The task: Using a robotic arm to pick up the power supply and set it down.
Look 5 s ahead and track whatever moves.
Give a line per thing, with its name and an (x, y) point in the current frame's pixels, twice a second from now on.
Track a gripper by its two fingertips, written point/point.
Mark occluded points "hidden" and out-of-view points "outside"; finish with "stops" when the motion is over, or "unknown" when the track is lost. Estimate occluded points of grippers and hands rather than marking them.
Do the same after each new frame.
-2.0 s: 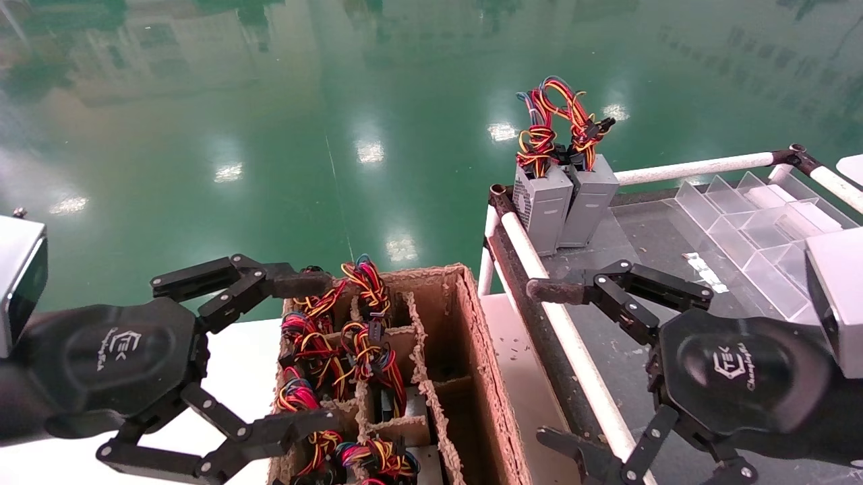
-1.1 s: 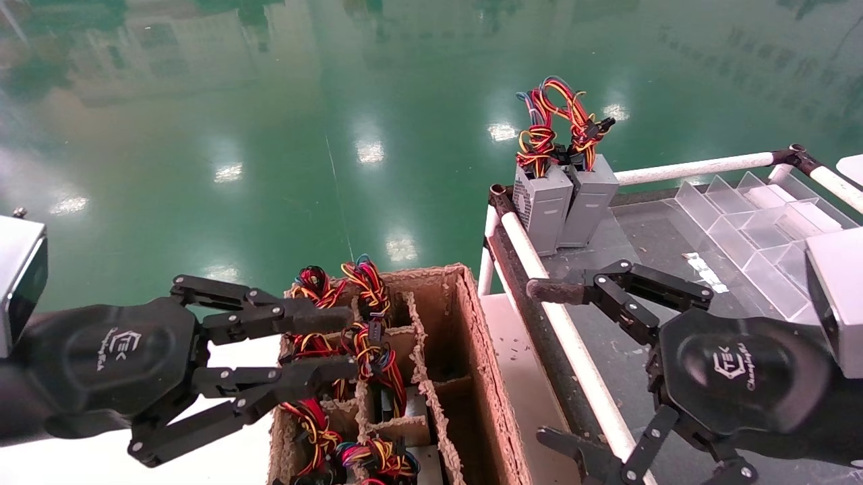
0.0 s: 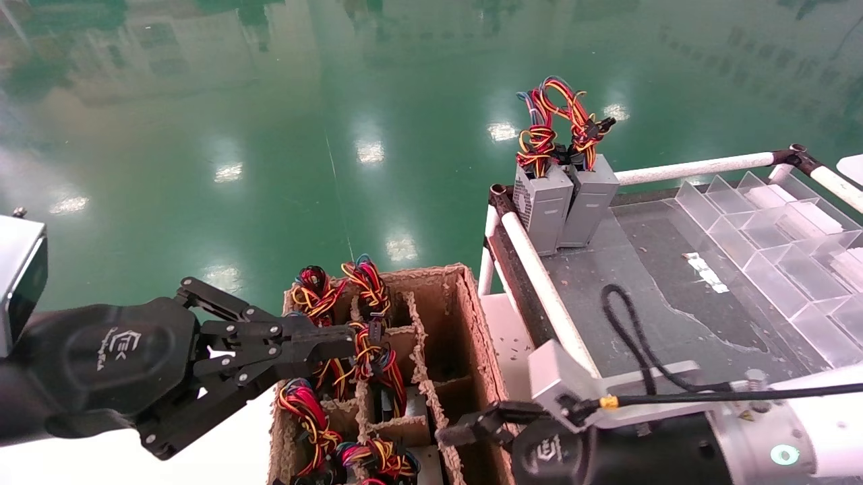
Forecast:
gray power supply with colored wires: hidden hidden hidden hidden hidden hidden hidden (378, 477) (431, 398) (497, 300) (589, 223)
robot's left gripper: (356, 346)/(356, 339) (356, 356)/(355, 330) (347, 388)/(347, 304) (332, 417)/(334, 285) (326, 426)/(329, 280) stops
robot's right gripper: outside/(440, 465) outside outside outside outside outside outside outside (397, 446)/(398, 441) (462, 270)/(462, 267) (612, 142)/(613, 141)

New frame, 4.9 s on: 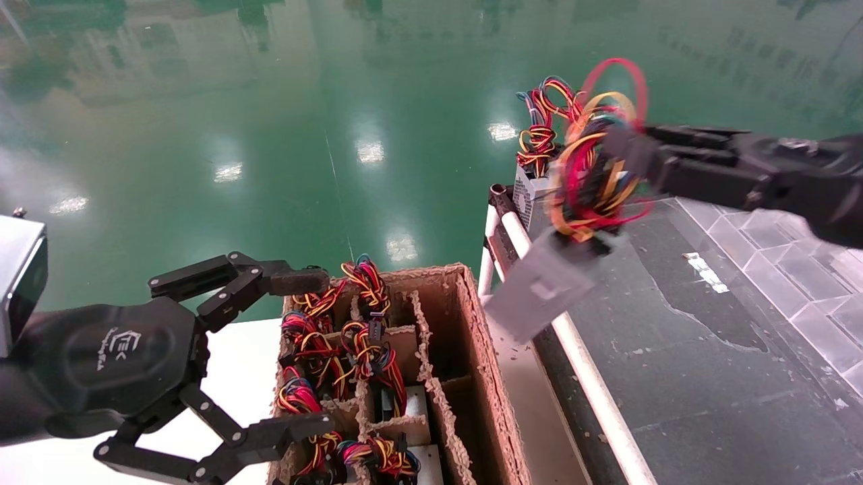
gray power supply with colored wires: (566, 229) (682, 197) (682, 166) (673, 166) (642, 175) (629, 178) (632, 180) (636, 184) stops
robot's right gripper: (583, 156)/(584, 154) (690, 116)/(692, 115) (704, 93)/(706, 93) (689, 92)/(692, 92) (657, 106)/(659, 106) (631, 119)/(634, 119) (643, 106)/(645, 107) (651, 107)/(653, 108) (648, 120)/(650, 121) stops

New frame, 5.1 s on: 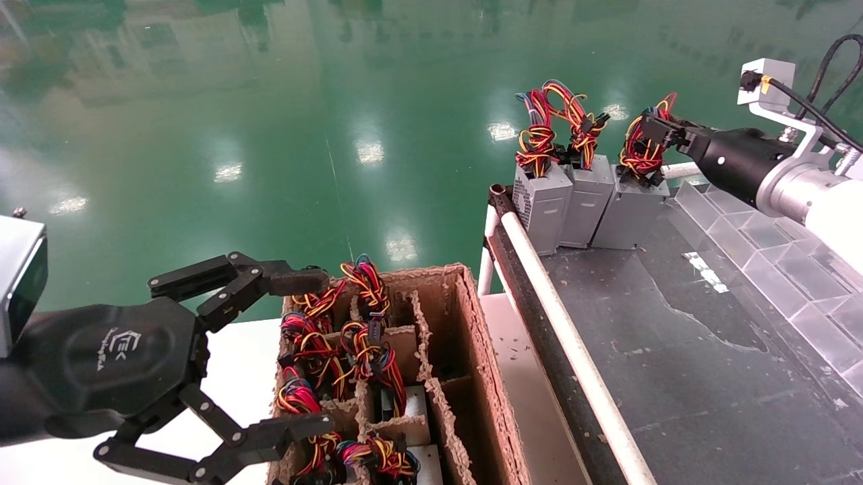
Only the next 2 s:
robot's right gripper: (641, 121)/(650, 122) (639, 114)/(667, 116) (660, 51)/(701, 57) outside (643, 21)/(685, 14)

